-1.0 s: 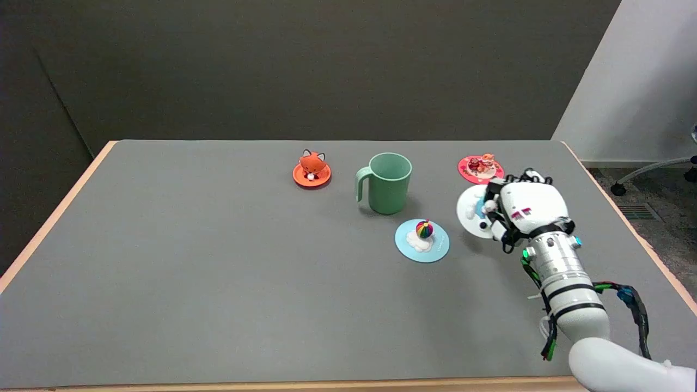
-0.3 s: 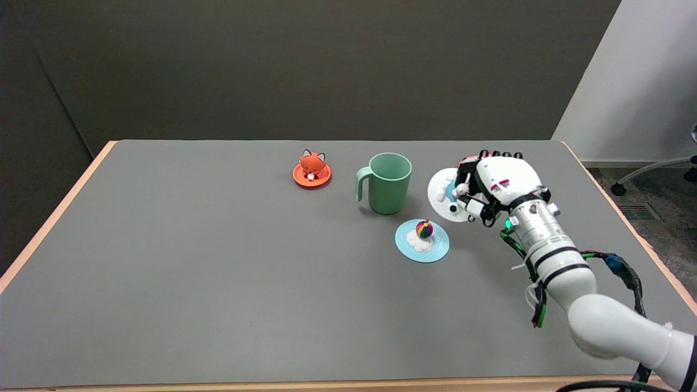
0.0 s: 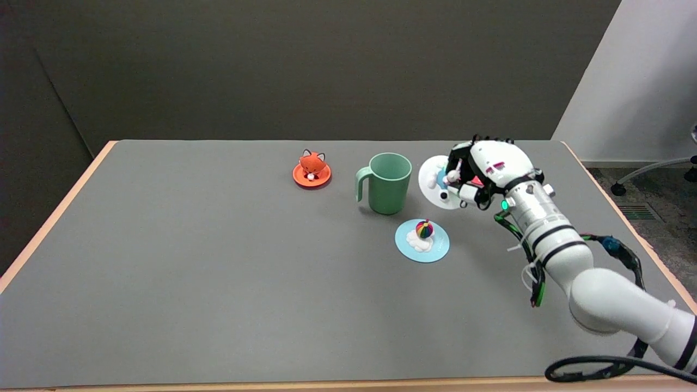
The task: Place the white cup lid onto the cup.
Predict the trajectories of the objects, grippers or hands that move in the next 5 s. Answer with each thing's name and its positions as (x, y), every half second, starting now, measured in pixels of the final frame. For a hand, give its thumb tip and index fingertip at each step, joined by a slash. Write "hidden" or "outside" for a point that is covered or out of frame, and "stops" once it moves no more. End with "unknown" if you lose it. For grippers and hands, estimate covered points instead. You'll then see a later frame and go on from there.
white cup lid with figurine: (442, 182) (419, 161) (392, 149) (380, 145) (388, 148) (391, 153) (389, 158) (388, 162) stops
white five-fingered robot hand: (451, 188)/(448, 173) (429, 166)/(426, 150) (403, 152)/(399, 137) (390, 148)/(384, 133) (396, 149)/(390, 136) (400, 154)/(393, 141) (397, 159)/(390, 146) (396, 157)/(385, 142) (396, 151)/(377, 129) (410, 133)/(394, 109) (446, 133)/(432, 109)

